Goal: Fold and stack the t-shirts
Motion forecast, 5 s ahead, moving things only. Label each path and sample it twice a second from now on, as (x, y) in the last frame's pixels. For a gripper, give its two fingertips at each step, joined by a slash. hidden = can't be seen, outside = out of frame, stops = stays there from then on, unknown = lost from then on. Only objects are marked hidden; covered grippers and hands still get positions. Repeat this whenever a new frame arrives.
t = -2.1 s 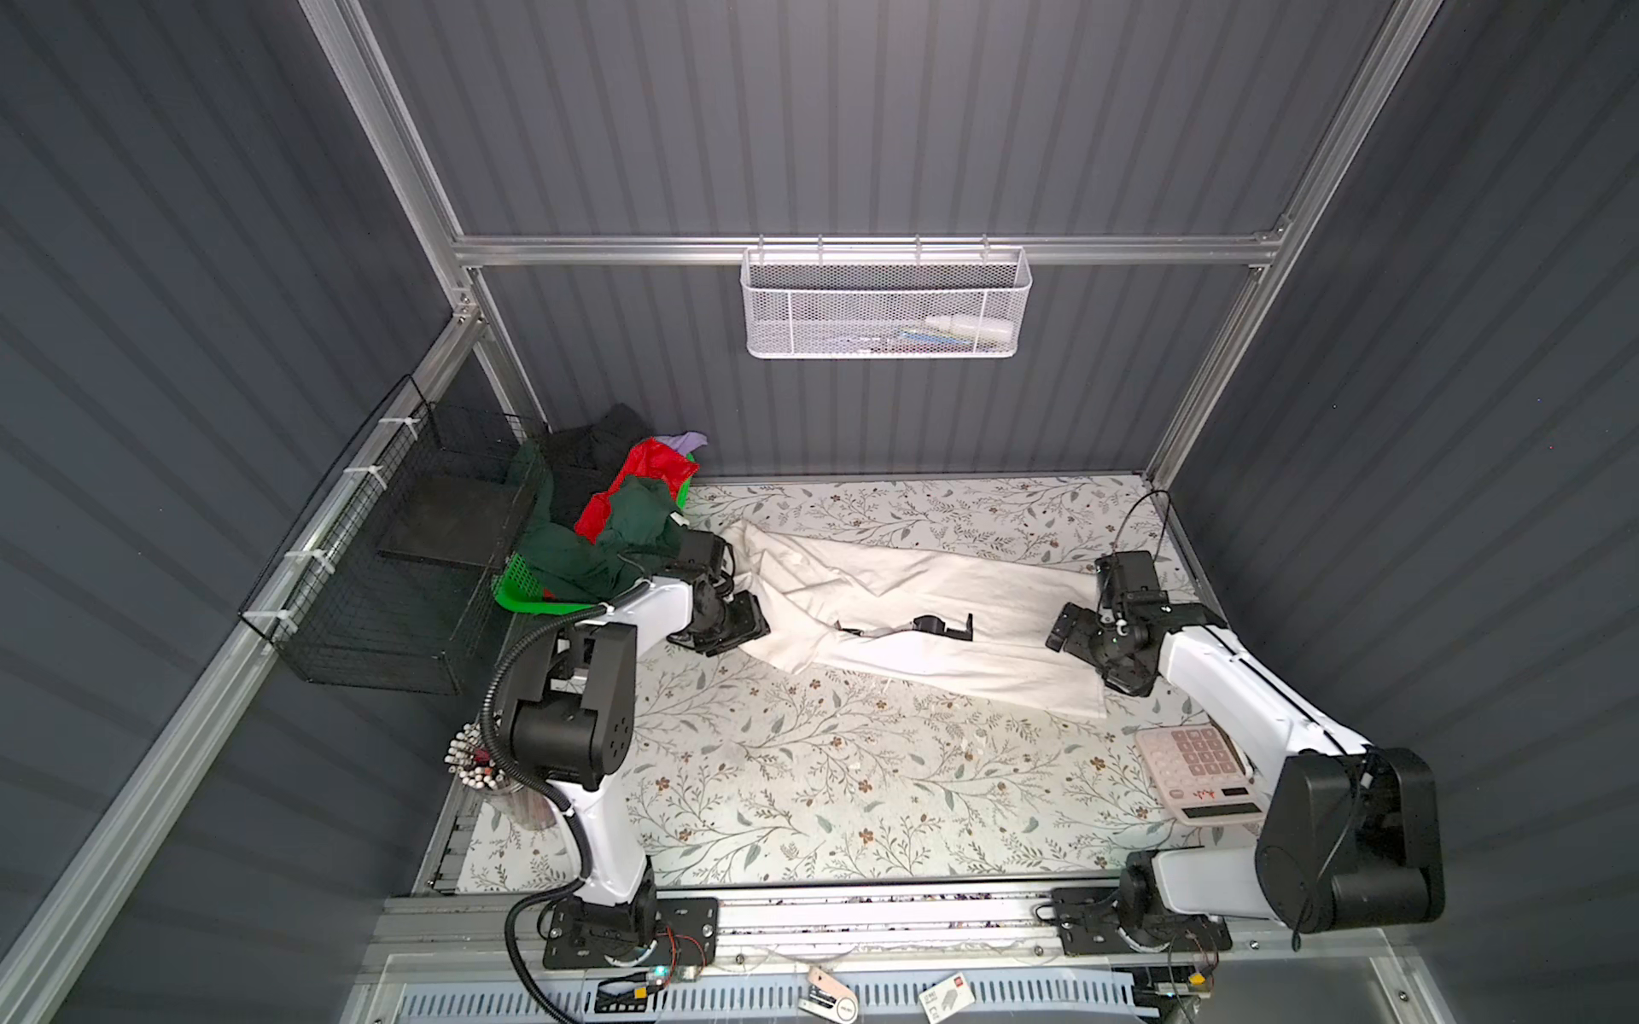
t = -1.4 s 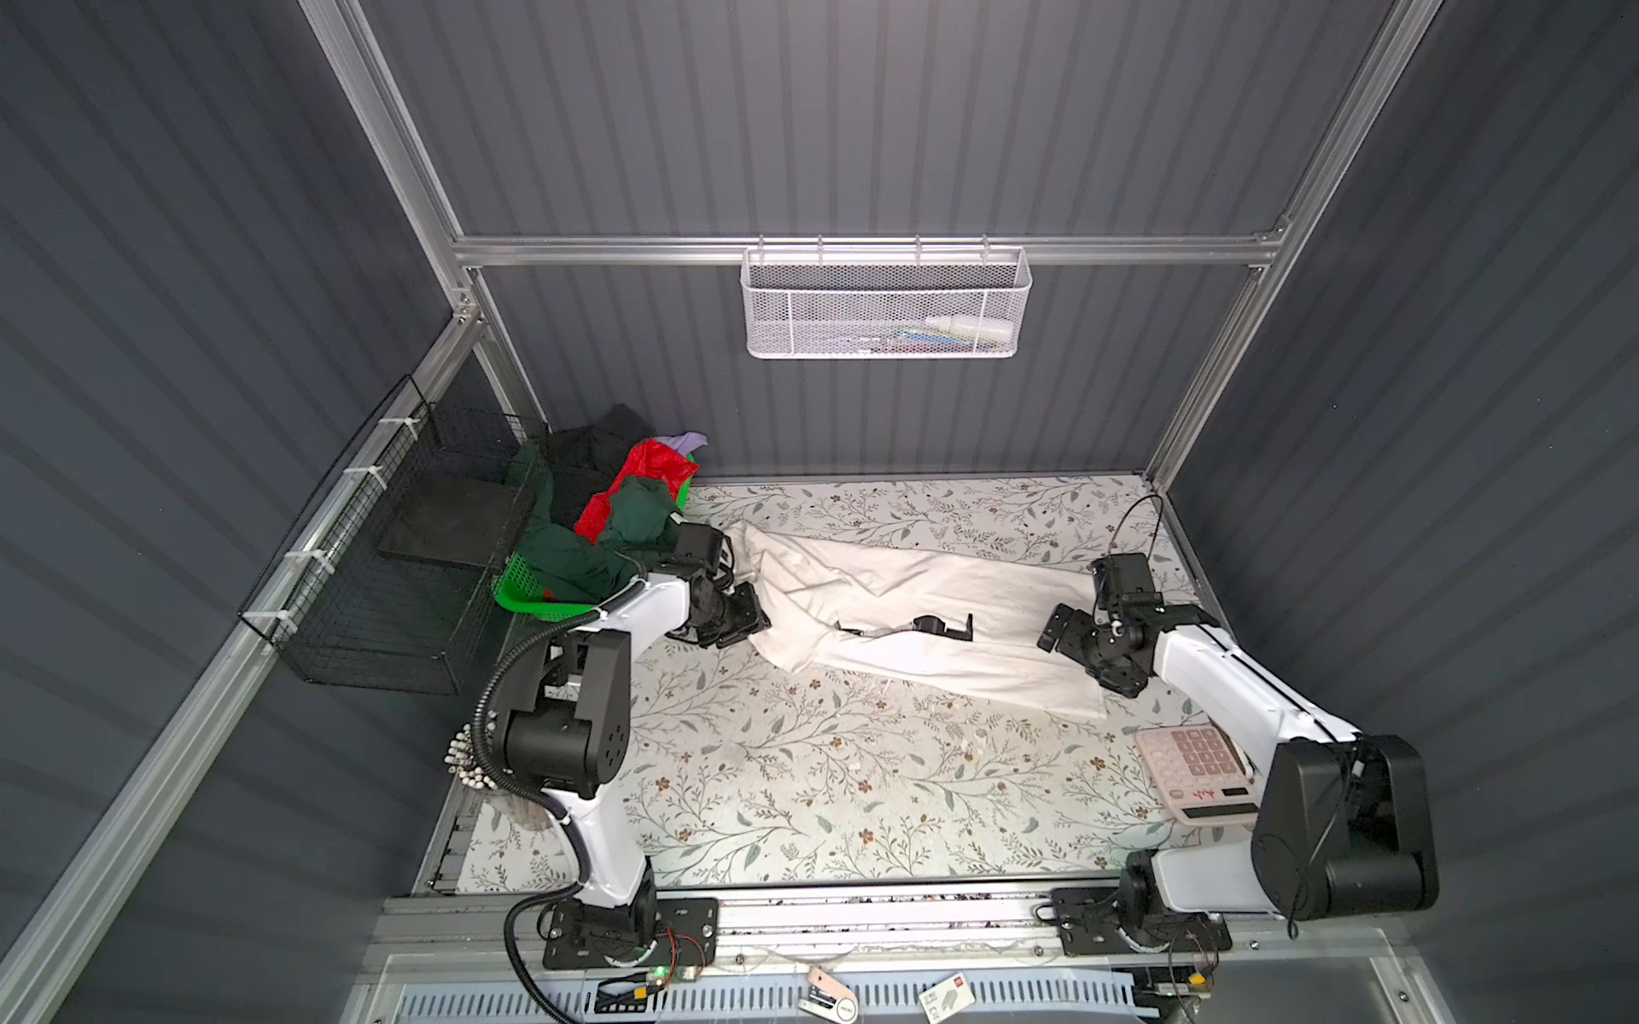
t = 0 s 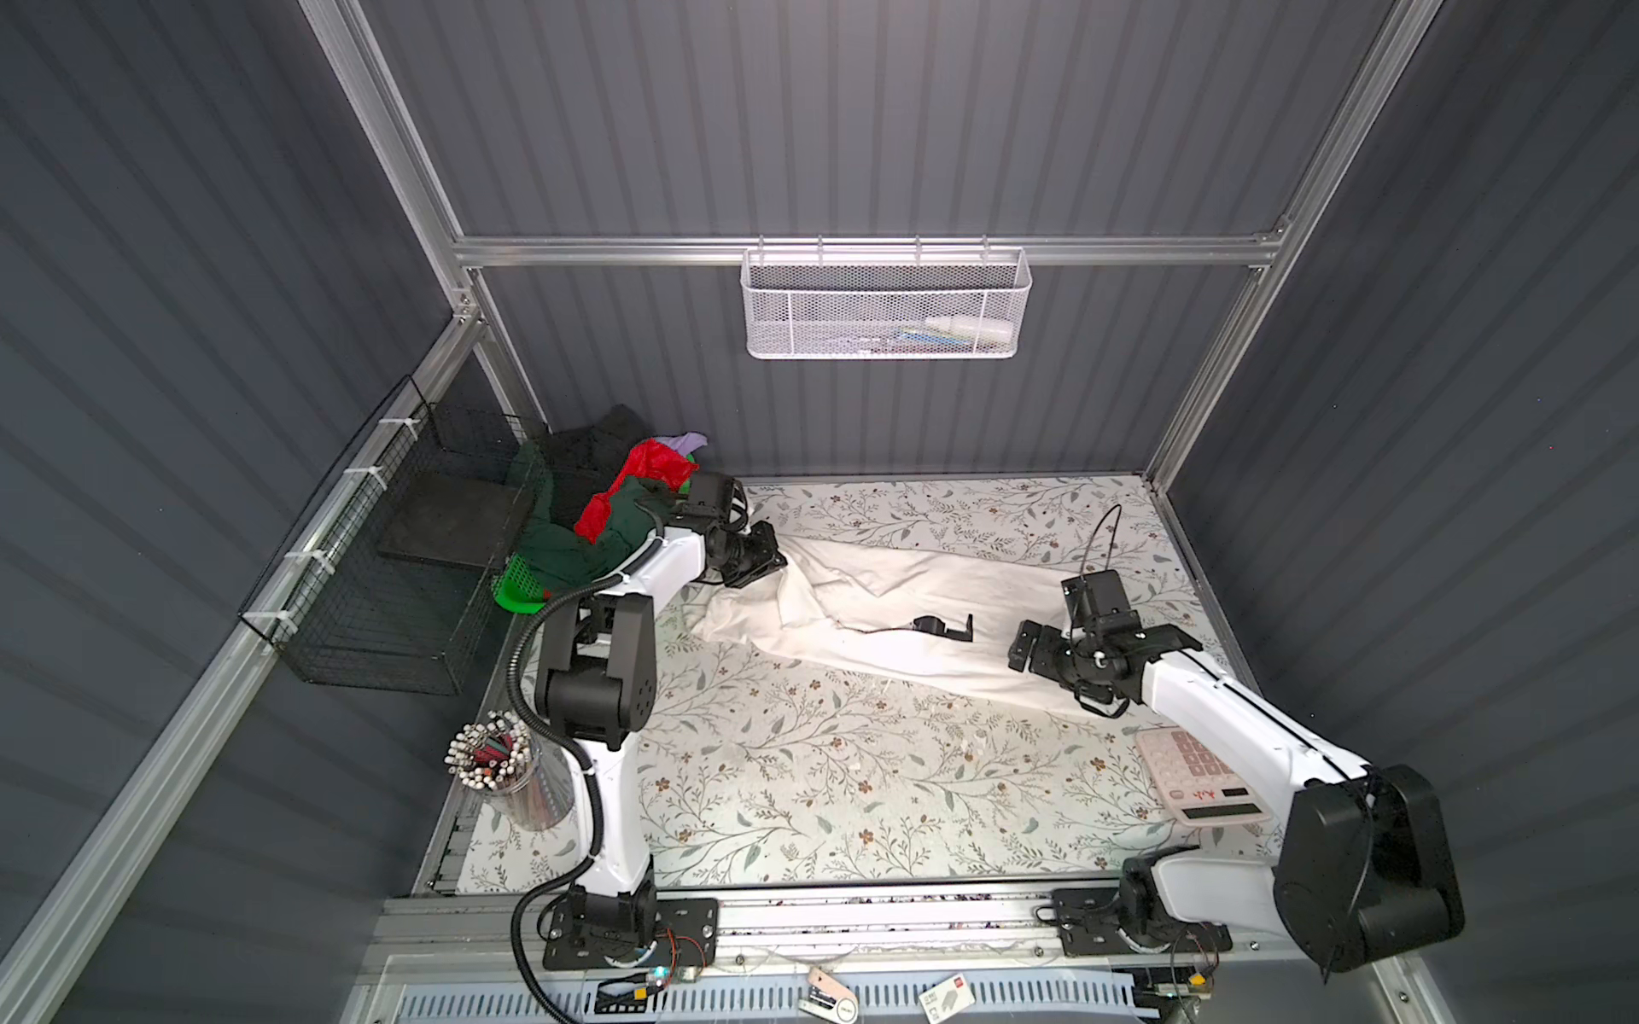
robot's left gripper: (790, 563)/(791, 563) (792, 549)/(799, 544) (768, 544)/(799, 528) (778, 606)/(803, 594) (804, 604)/(809, 600) (815, 600)/(815, 600) (826, 566)/(826, 566) (797, 613)/(816, 604) (797, 617)/(814, 609) (819, 611)/(819, 611) (826, 596)/(826, 596)
robot's right gripper: (1013, 651)/(1071, 673) (977, 665)/(1037, 672) (972, 662)/(1033, 668) (973, 647)/(1033, 655) (985, 652)/(1045, 665) (997, 658)/(1057, 674) (1002, 659)/(1062, 676) (1005, 663)/(1065, 681) (1007, 664)/(1067, 683) (1014, 673)/(1073, 694) (1019, 676)/(1078, 698)

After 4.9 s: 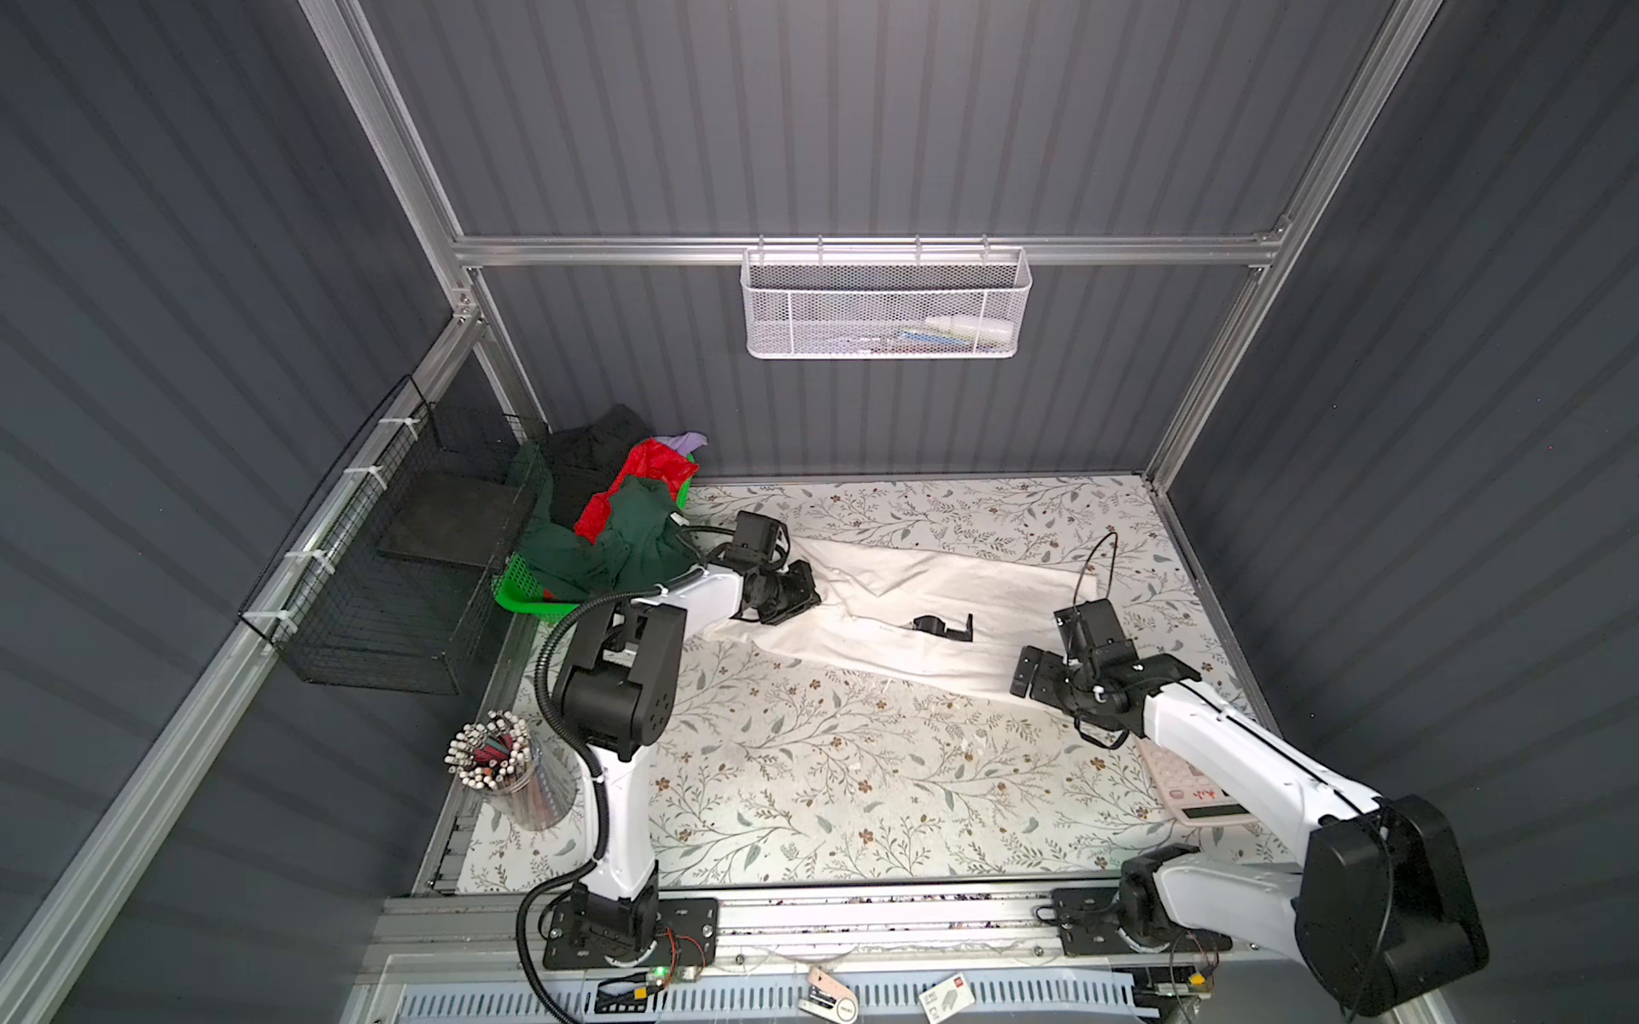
white t-shirt with black print: (914, 622) (914, 622) (914, 622) (914, 622) (914, 622) (923, 620) (937, 631) (953, 644) (966, 655) stops
robot's left gripper: (825, 601)/(825, 601) (837, 569)/(837, 569) (857, 570)/(871, 565) (816, 563)/(867, 556) (775, 596)/(829, 591) (778, 593)/(830, 587) (817, 541)/(863, 537) (897, 548)/(938, 549) (893, 534)/(933, 539) (822, 479)/(871, 483) (807, 549)/(860, 545)
robot's right gripper: (1018, 676)/(1078, 698) (1022, 677)/(1082, 699) (1023, 679)/(1083, 702) (1023, 678)/(1083, 702) (997, 647)/(1053, 663) (987, 650)/(1038, 667) (967, 683)/(1018, 694) (914, 736)/(965, 728) (881, 755)/(928, 742) (907, 690)/(959, 688) (963, 578)/(1003, 585)

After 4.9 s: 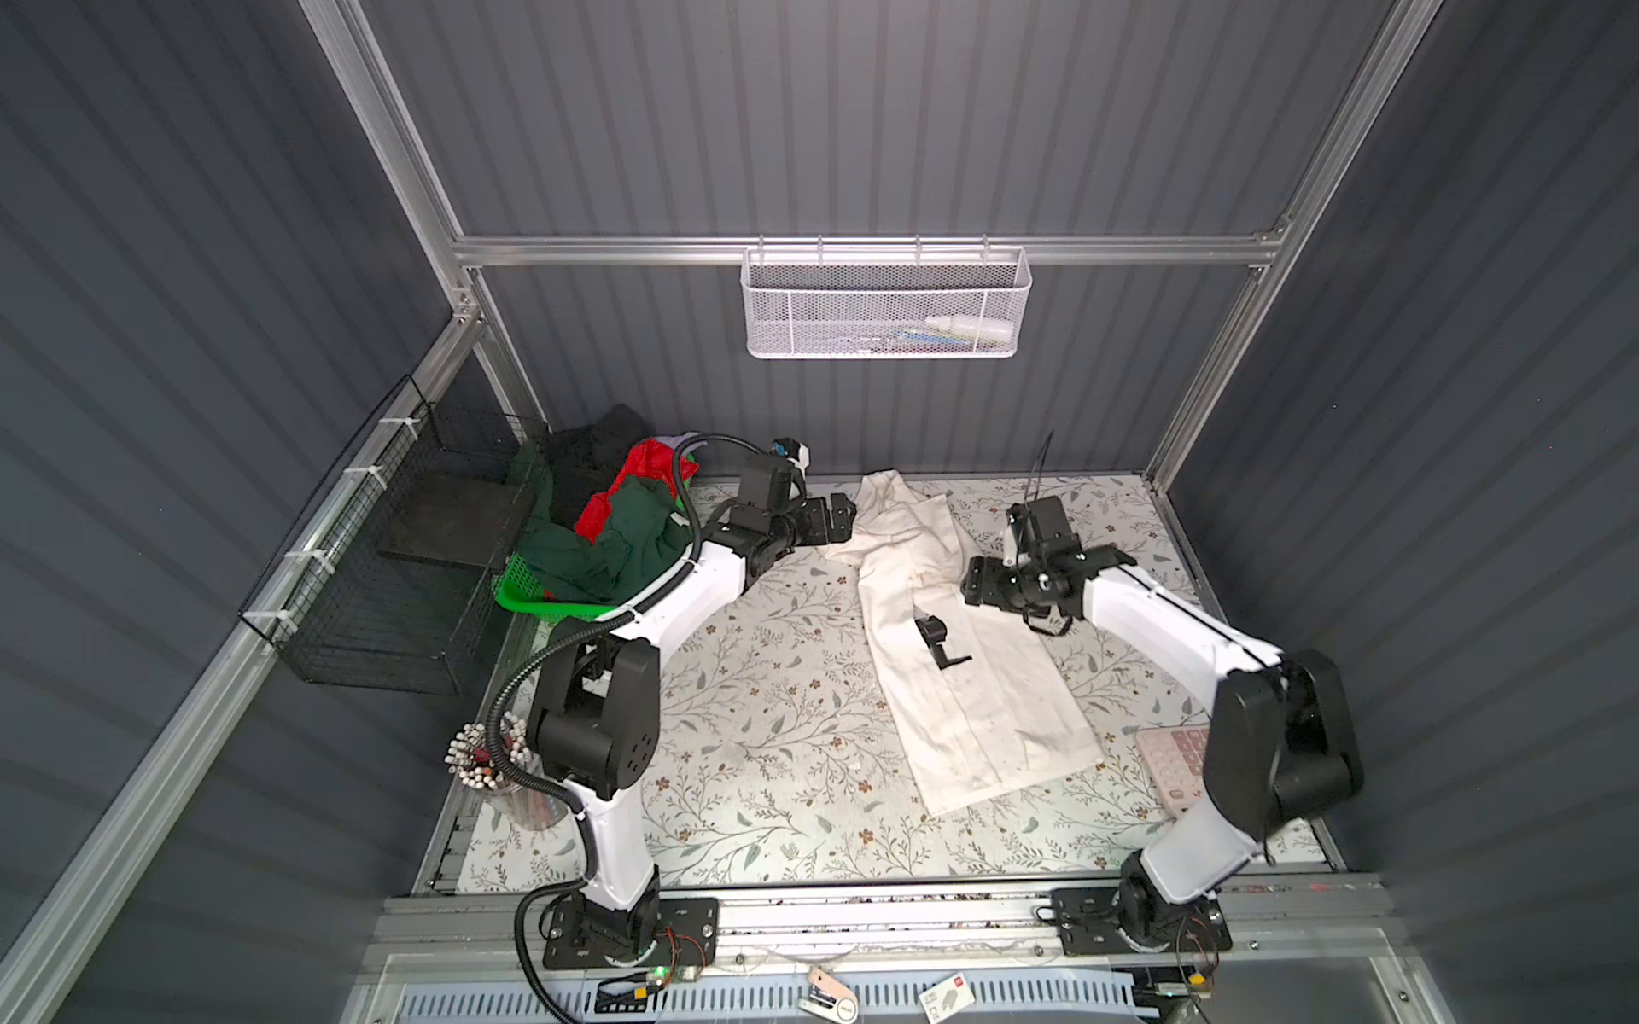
robot's left gripper: (807, 514)/(859, 510) (797, 592)/(852, 587) (773, 621)/(831, 617) (772, 629)/(830, 626) (800, 600)/(855, 599) (862, 557)/(893, 555) (880, 544)/(903, 540) (899, 535)/(899, 535) (871, 515)/(871, 515) (852, 508)/(862, 504) (828, 525)/(869, 511)
robot's right gripper: (962, 588)/(1004, 595) (947, 554)/(985, 559) (947, 548)/(977, 552) (972, 549)/(974, 550) (1008, 559)/(1036, 576) (985, 594)/(1024, 610) (923, 661)/(959, 665) (922, 670)/(956, 671) (916, 678)/(946, 678) (905, 701)/(936, 698) (919, 699)/(978, 696)

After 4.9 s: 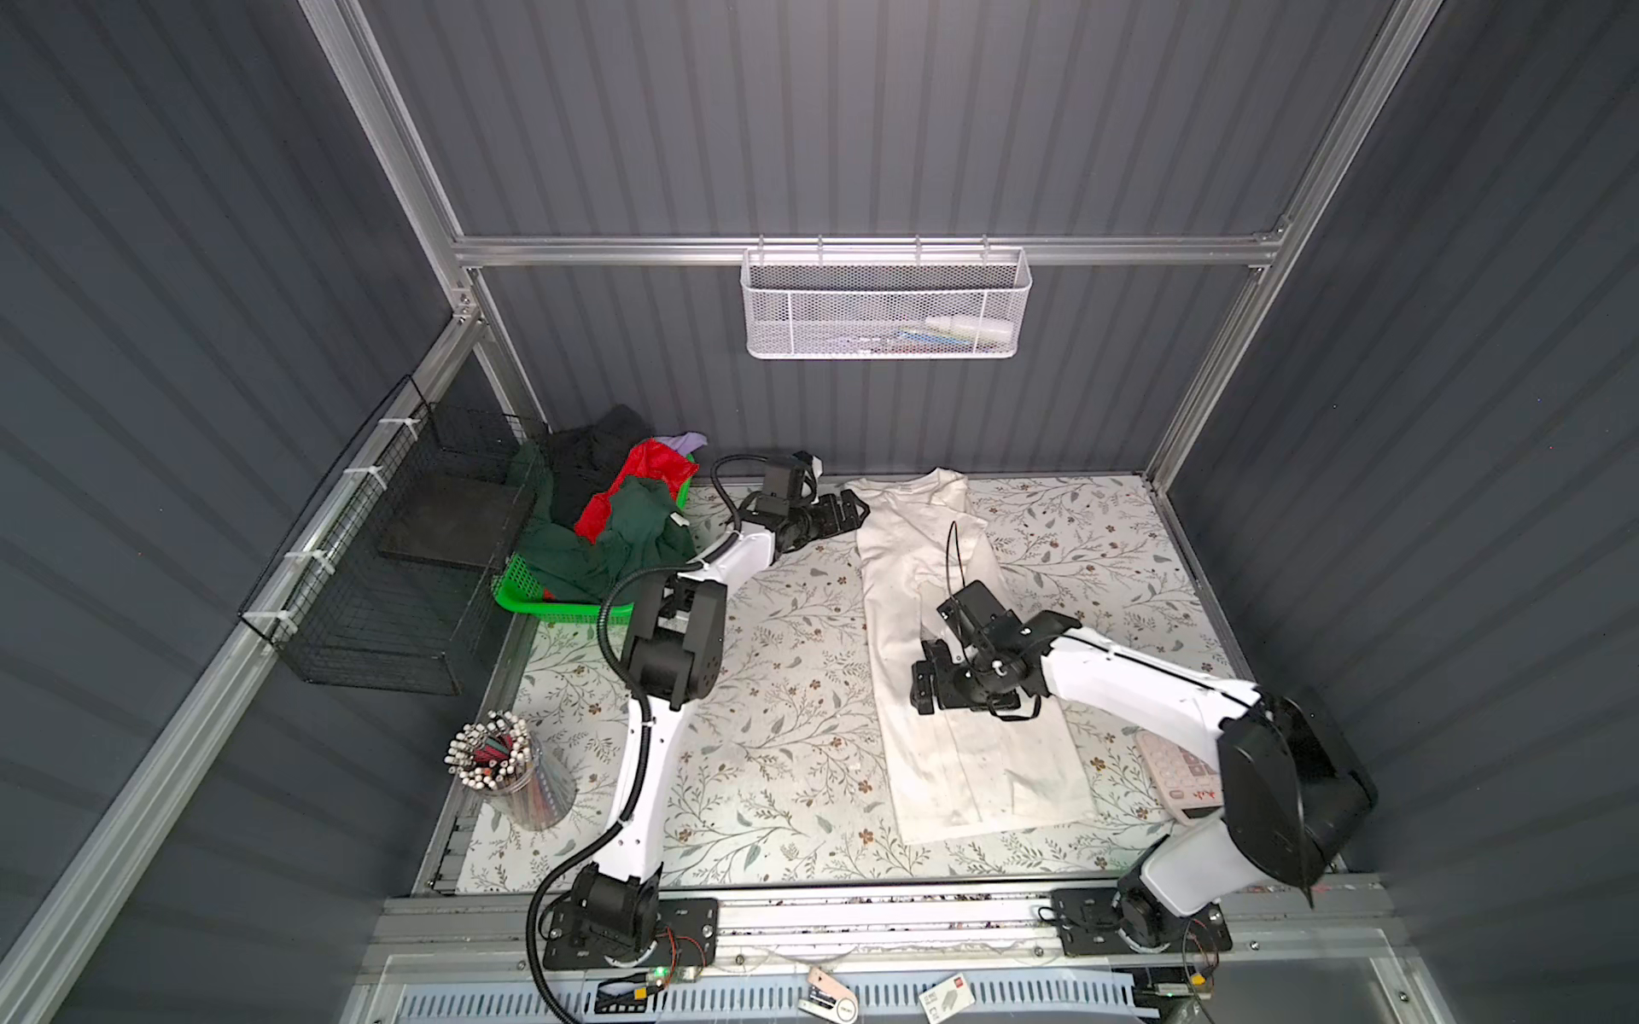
white t-shirt with black print: (960, 668) (960, 668) (960, 668) (960, 668) (960, 668) (960, 668) (960, 668) (943, 668) (930, 668) (927, 658) (927, 622)
robot's left gripper: (830, 522)/(871, 508) (813, 584)/(866, 577) (816, 704)/(869, 706) (852, 762)/(899, 767) (858, 781)/(903, 787) (886, 798)/(930, 808) (923, 809)/(923, 809) (867, 791)/(867, 791) (854, 796)/(854, 796) (852, 796)/(852, 796) (869, 708)/(869, 708)
robot's right gripper: (913, 700)/(971, 696) (1009, 730)/(1064, 754) (1038, 777)/(1074, 800) (1055, 780)/(1095, 810) (1073, 784)/(1104, 806) (1066, 797)/(1098, 816) (1059, 787)/(1092, 807) (1019, 792)/(1057, 808) (1016, 807)/(1051, 821) (1021, 813)/(1022, 813) (1011, 711)/(1012, 711)

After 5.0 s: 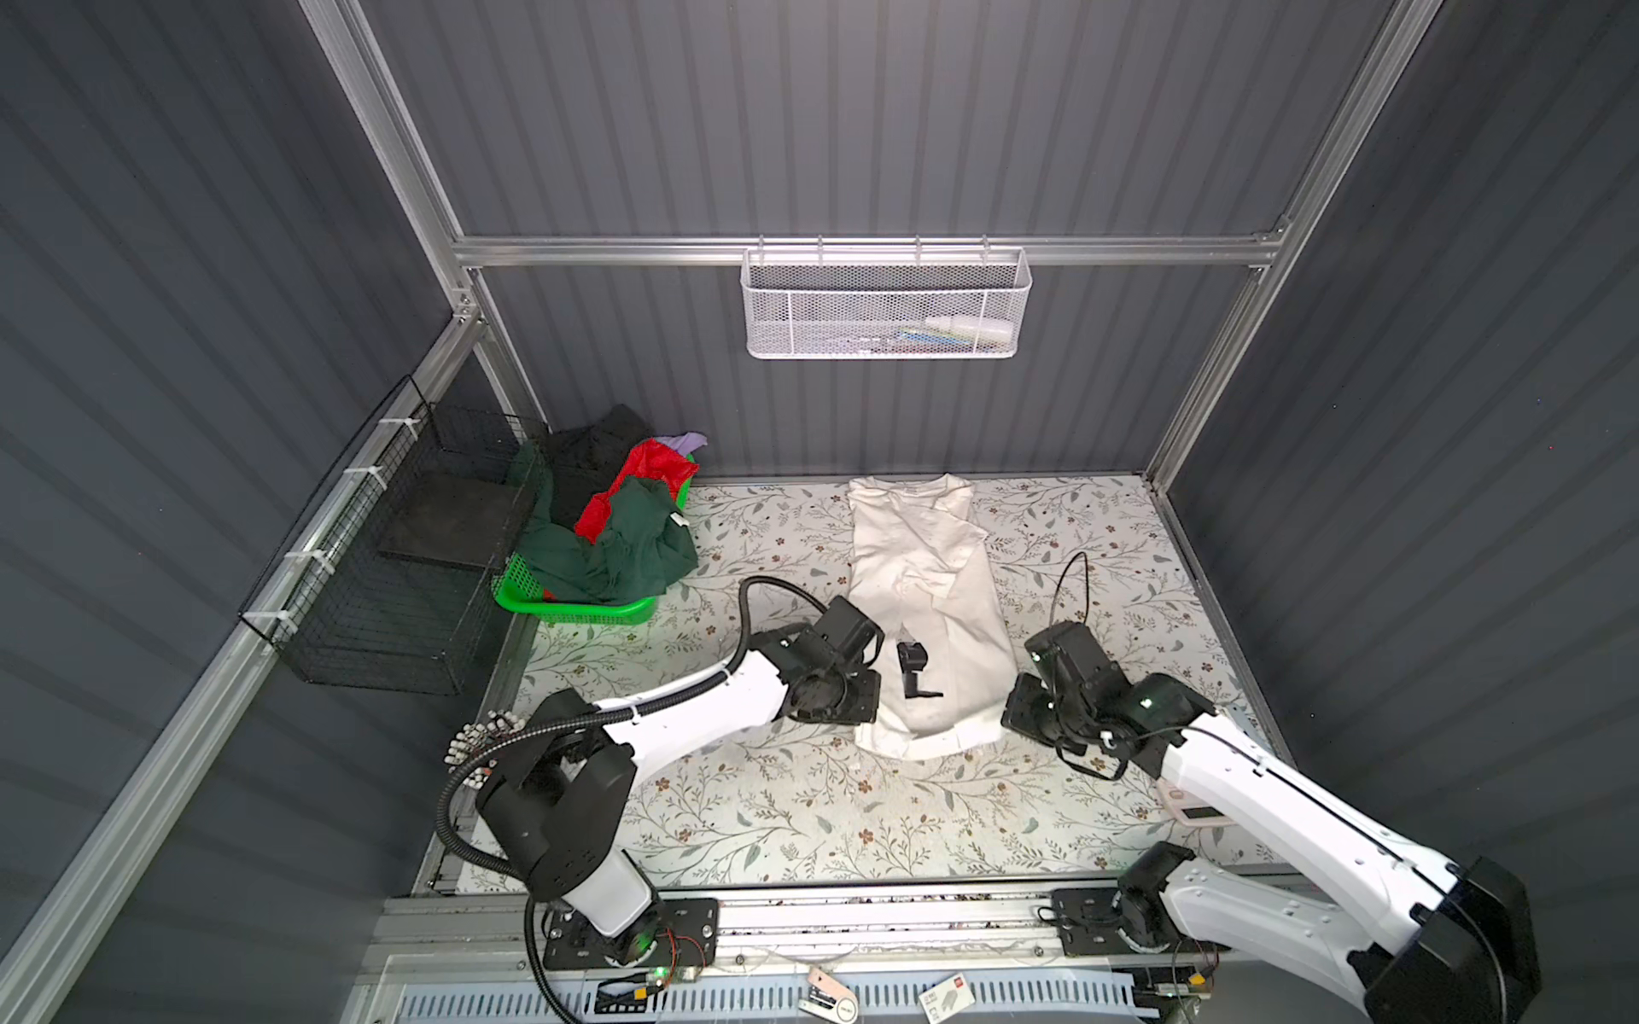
white t-shirt with black print: (927, 622) (927, 599) stops
robot's left gripper: (869, 708)/(869, 708) (868, 623)/(868, 623) (865, 593)/(865, 593) (835, 584)/(868, 581) (881, 628)/(908, 632) (881, 600)/(907, 604) (824, 566)/(878, 568) (804, 636)/(859, 633) (811, 676)/(854, 668) (830, 670)/(864, 663) (867, 666)/(867, 666)
robot's right gripper: (1011, 711)/(1012, 711) (1004, 633)/(1004, 633) (981, 591)/(994, 598) (988, 600)/(1008, 612) (973, 602)/(990, 612) (967, 573)/(982, 582) (990, 557)/(1033, 589) (1000, 650)/(1033, 683) (1005, 682)/(1032, 709) (1003, 676)/(1024, 695) (1006, 678)/(1008, 680)

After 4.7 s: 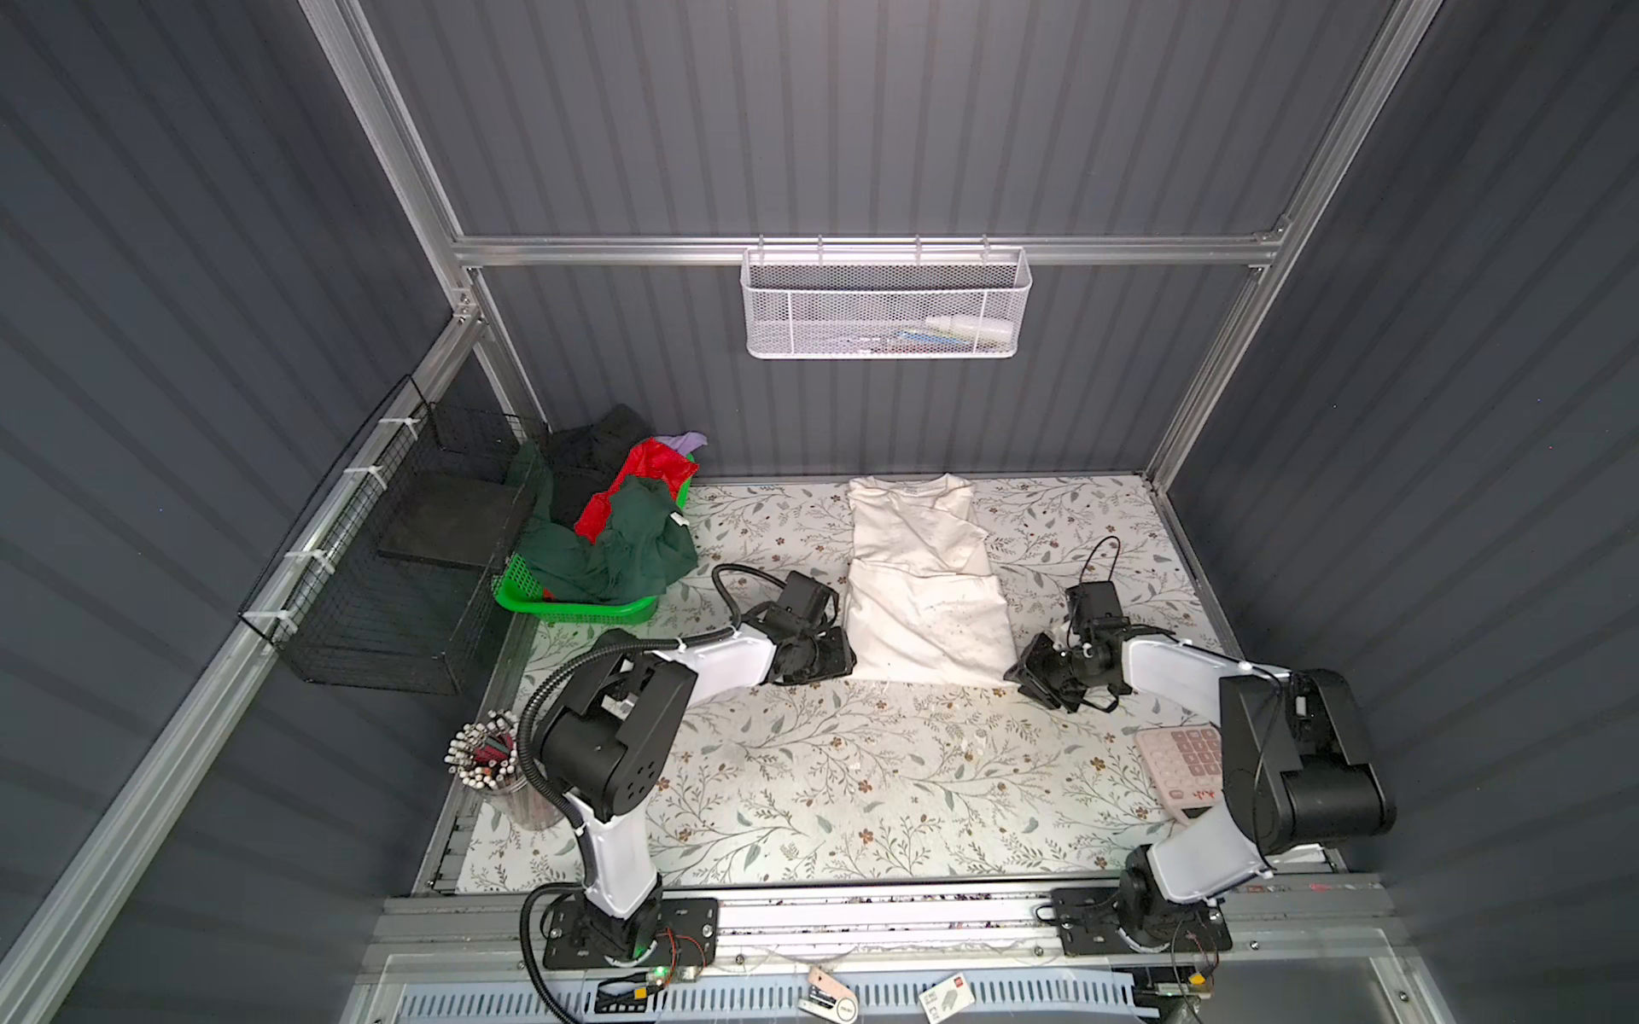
white t-shirt with black print: (925, 586) (925, 586) (917, 612) (905, 653) (899, 663) (897, 651) (891, 651) (888, 641) (887, 636) (886, 630) (893, 623)
robot's left gripper: (838, 668)/(861, 663) (870, 666)/(870, 665) (850, 689)/(851, 689) (826, 715)/(827, 715) (803, 706)/(804, 706) (808, 630)/(809, 630) (823, 585)/(824, 585) (824, 565)/(825, 565) (794, 538)/(849, 532) (783, 584)/(838, 579) (775, 625)/(829, 620)
robot's right gripper: (1007, 676)/(1019, 689) (1009, 678)/(1009, 678) (1005, 674)/(1005, 674) (995, 722)/(995, 722) (990, 706)/(990, 706) (984, 661)/(984, 662) (970, 615)/(970, 615) (965, 591)/(966, 592) (961, 566)/(1000, 592) (958, 618)/(992, 644) (945, 618)/(973, 637)

